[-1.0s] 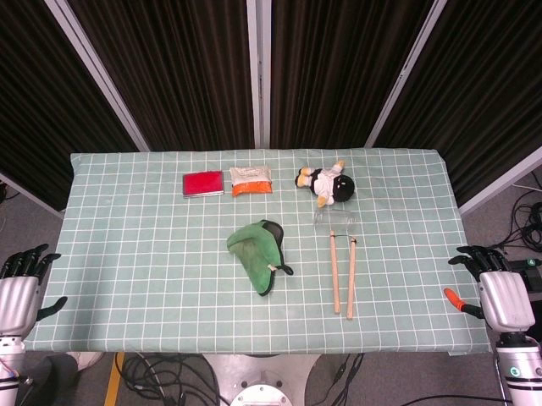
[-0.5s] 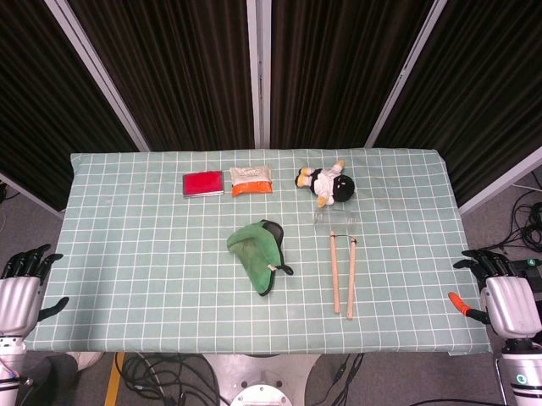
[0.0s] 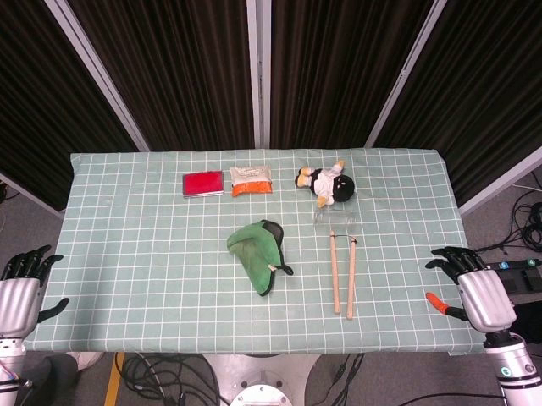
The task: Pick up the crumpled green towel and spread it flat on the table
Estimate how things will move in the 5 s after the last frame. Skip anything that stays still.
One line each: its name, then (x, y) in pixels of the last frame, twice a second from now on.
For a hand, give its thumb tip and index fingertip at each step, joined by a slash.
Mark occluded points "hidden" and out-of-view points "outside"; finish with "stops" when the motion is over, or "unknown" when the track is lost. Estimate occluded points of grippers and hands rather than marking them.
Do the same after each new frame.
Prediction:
green towel: (258, 254) (258, 254) (258, 254) (258, 254) (258, 254) (257, 254) (255, 255) (257, 247) (256, 233) (246, 227) (239, 224)
left robot hand: (69, 299)/(63, 257) (70, 299)/(64, 256) (70, 299)/(64, 255) (69, 300)/(62, 257) (69, 299)/(60, 257) (68, 301)/(59, 259) (79, 292)/(73, 250) (116, 279)/(115, 238) (157, 271)/(159, 230) (187, 264)/(190, 226) (204, 260)/(205, 225)
right robot hand: (427, 294)/(426, 266) (368, 285)/(360, 262) (307, 271)/(290, 253) (291, 265)/(272, 248) (278, 265)/(257, 248) (268, 264)/(251, 252) (262, 261)/(246, 250) (260, 228)/(249, 217) (255, 210)/(244, 198) (240, 208)/(230, 193) (229, 203)/(220, 185)

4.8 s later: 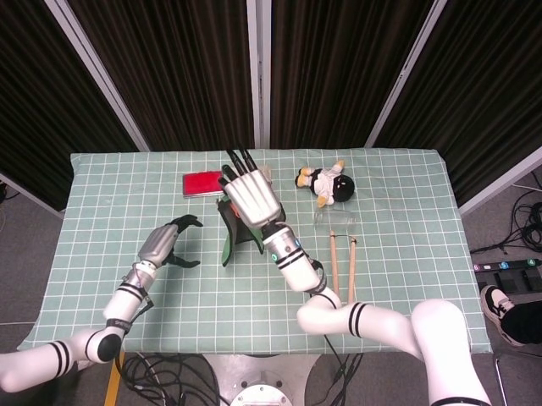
green towel: (242, 226) (235, 221) (231, 218) (232, 221) (235, 225) (231, 223) (227, 201) (231, 208) (238, 238) (240, 256) (240, 270)
left robot hand: (199, 262)/(202, 226) (212, 257)/(209, 224) (218, 253)/(213, 225) (213, 247)/(209, 230) (202, 244)/(202, 233) (184, 230)/(188, 219) (170, 198)/(171, 187) (174, 215)/(173, 205) (185, 260)/(185, 252) (197, 288)/(196, 262) (207, 295)/(208, 247)
right robot hand: (231, 206)/(222, 188) (225, 198)/(217, 180) (223, 195)/(216, 176) (229, 202)/(223, 184) (246, 211)/(239, 197) (265, 210)/(257, 195) (273, 194)/(266, 180) (279, 213)/(271, 201) (286, 256)/(276, 247) (289, 288)/(280, 270) (286, 296)/(275, 250)

